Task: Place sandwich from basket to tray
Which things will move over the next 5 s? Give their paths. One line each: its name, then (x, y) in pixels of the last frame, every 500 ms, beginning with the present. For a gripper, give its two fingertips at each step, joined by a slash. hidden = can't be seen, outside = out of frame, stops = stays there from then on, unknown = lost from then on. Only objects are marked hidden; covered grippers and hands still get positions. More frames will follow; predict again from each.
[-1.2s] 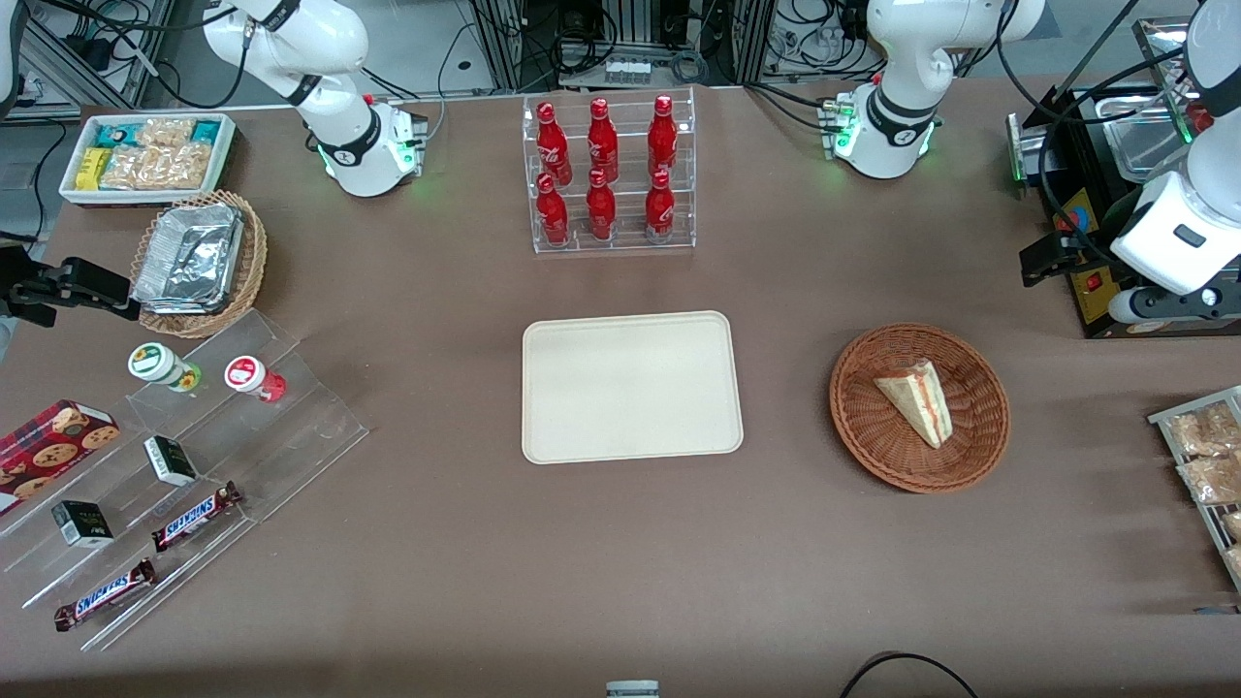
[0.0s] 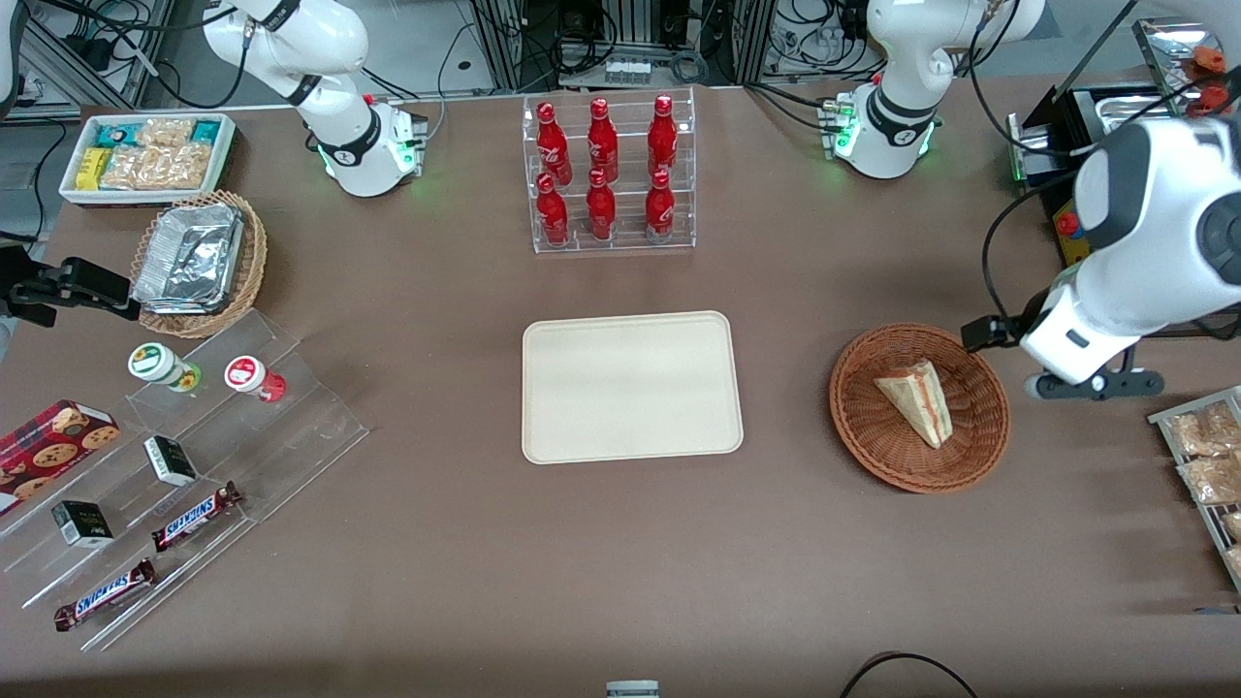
wrapped triangular sandwich: (917, 399) (917, 399) (917, 399) (917, 399) (917, 399) (917, 399) (917, 399) (917, 399) (899, 393) (822, 387) (727, 386)
gripper: (972, 347)/(1039, 343) (945, 386)/(1005, 376) (935, 402)/(988, 380) (920, 401)/(960, 369) (913, 398)/(952, 366) (906, 400)/(944, 367) (900, 402)/(936, 370) (906, 393)/(921, 380) (903, 378)/(914, 371) (822, 363)/(831, 360) (708, 360)/(717, 358)

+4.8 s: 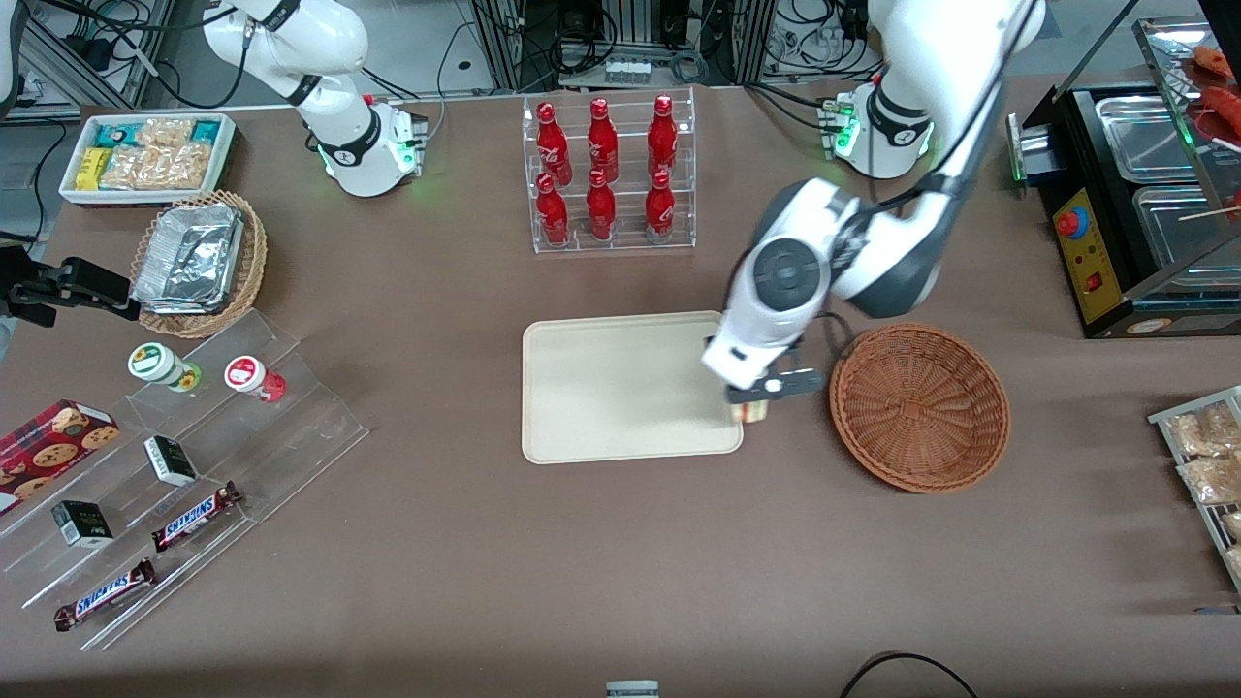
wrapped triangular sandwich: (750, 384) (688, 389) (654, 393) stops
gripper: (745, 355)/(755, 353) (669, 369)/(677, 368) (649, 370)/(658, 369) (653, 378)/(662, 377) (646, 380)/(669, 376) (627, 385)/(678, 376) (644, 369)/(702, 365) (776, 384)/(843, 379) (907, 365)/(976, 363) (930, 321)/(1003, 320) (973, 288)/(1047, 283)

